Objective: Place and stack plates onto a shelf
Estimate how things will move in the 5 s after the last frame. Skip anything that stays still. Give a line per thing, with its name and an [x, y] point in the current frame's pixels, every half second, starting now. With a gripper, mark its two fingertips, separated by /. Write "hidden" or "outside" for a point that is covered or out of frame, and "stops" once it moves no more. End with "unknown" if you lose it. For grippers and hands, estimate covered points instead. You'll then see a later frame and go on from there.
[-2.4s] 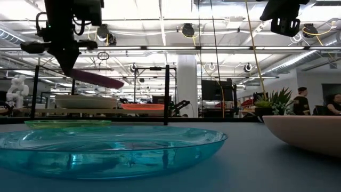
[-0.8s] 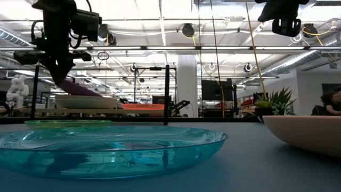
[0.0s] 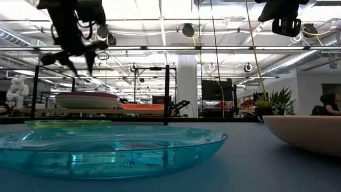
robot's left gripper: [81, 79]/[91, 76] [114, 73]/[120, 68] [114, 79]/[118, 76] [126, 72]/[129, 69] [99, 73]/[105, 70] [54, 81]/[64, 77] [33, 104]/[49, 98] [24, 116]/[45, 109] [29, 126]/[50, 117] [34, 128]/[45, 123] [39, 128]/[42, 127]
robot's right gripper: [260, 20]/[260, 20] [252, 17]/[252, 17] [246, 10]/[246, 10] [253, 4]/[253, 4] [257, 8]/[257, 8] stops

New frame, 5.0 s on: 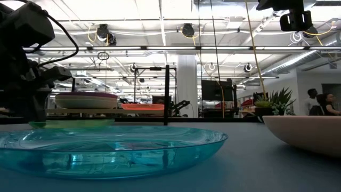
translucent green plate: [72, 125] [94, 115] [110, 86] [126, 58] [133, 45] [134, 59] [144, 71] [145, 79] [145, 88] [145, 93] [144, 95]
robot's left gripper: [39, 128]/[42, 127] [63, 115]/[63, 115] [91, 85]/[91, 85] [108, 61]/[108, 61] [107, 50]/[107, 50] [107, 63]/[107, 63] [120, 77]/[120, 77] [122, 82]/[122, 82] [126, 90]/[126, 90] [125, 93]/[126, 93] [125, 95]/[125, 95]
robot's right gripper: [258, 9]/[258, 9] [258, 9]/[258, 9] [258, 9]/[258, 9] [254, 4]/[254, 4] outside outside outside stops

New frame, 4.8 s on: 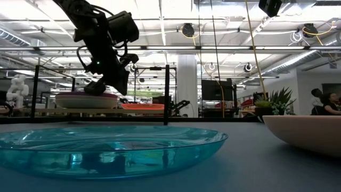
translucent green plate: [144, 94] [144, 97] [145, 99] [144, 100] [144, 101] [146, 100] [144, 105] stops
robot's left gripper: [125, 94]/[125, 94] [125, 96]/[126, 95] [127, 95]/[128, 94] [127, 96]/[131, 93] [128, 99]/[135, 91] [134, 96]/[144, 83] [133, 89]/[143, 77] [141, 63]/[151, 49] [146, 43]/[153, 25] [134, 33]/[140, 8] [117, 32]/[123, 4]
robot's right gripper: outside outside outside outside outside outside outside [235, 10]/[235, 10] [238, 4]/[238, 4] outside [336, 26]/[336, 27]

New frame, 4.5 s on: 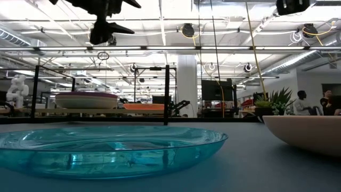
pale pink plate: [312, 133] [312, 133] [312, 133] [312, 133] [312, 131] [310, 114] [305, 78] [283, 33] [262, 8] [235, 10] [220, 14]
robot's left gripper: [134, 33]/[140, 8] [117, 32]/[123, 4] [111, 39]/[120, 12] [101, 38]/[112, 11] [97, 38]/[110, 11] [99, 42]/[112, 16] [100, 42]/[114, 17] [105, 39]/[119, 14] [115, 21]/outside [116, 11]/outside [138, 12]/outside
robot's right gripper: outside [336, 26]/[336, 27] outside outside outside outside outside outside [302, 25]/[302, 25] [261, 29]/[261, 29] [245, 36]/[245, 36]

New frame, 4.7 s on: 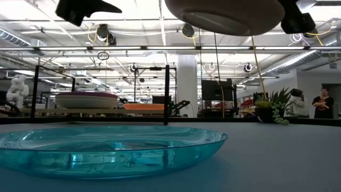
pale pink plate: [224, 11] [217, 16] [210, 21] [204, 25] [202, 26] [201, 22] [198, 12] [196, 10] [186, 17] [161, 28] [140, 34]
robot's left gripper: [122, 10]/outside [150, 13]/outside [154, 24]/[169, 5] [157, 25]/[167, 12] [161, 25]/[167, 18] [161, 26]/[162, 24] [161, 26]/[161, 25] [165, 25]/[165, 24] [155, 29]/[156, 29] [128, 40]/[129, 40] [104, 39]/[105, 39]
robot's right gripper: [253, 34]/[253, 34] [243, 38]/[243, 38] [238, 41]/[238, 41] [235, 42]/[235, 42] [232, 42]/[232, 42] [227, 38]/[230, 41] [220, 19]/[234, 38] outside/[227, 21] outside/[224, 14] outside/[229, 8] outside/[228, 9]

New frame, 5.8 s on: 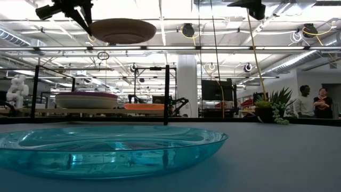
pale pink plate: [122, 31] [112, 40] [100, 52] [105, 69] [100, 77] [91, 83] [86, 88] [86, 93] stops
robot's left gripper: [93, 36]/[94, 36] [80, 39]/[81, 39] [66, 47]/[67, 47] [80, 70]/[81, 70] [74, 75]/[74, 74] [64, 76]/[65, 76] [59, 77]/[62, 76] [59, 77]/[68, 76] [72, 75]/[88, 71] [117, 55]/[129, 44] [133, 36]/[143, 21]
robot's right gripper: outside/[226, 5] outside outside outside outside outside outside outside outside outside/[229, 2] outside/[230, 3]

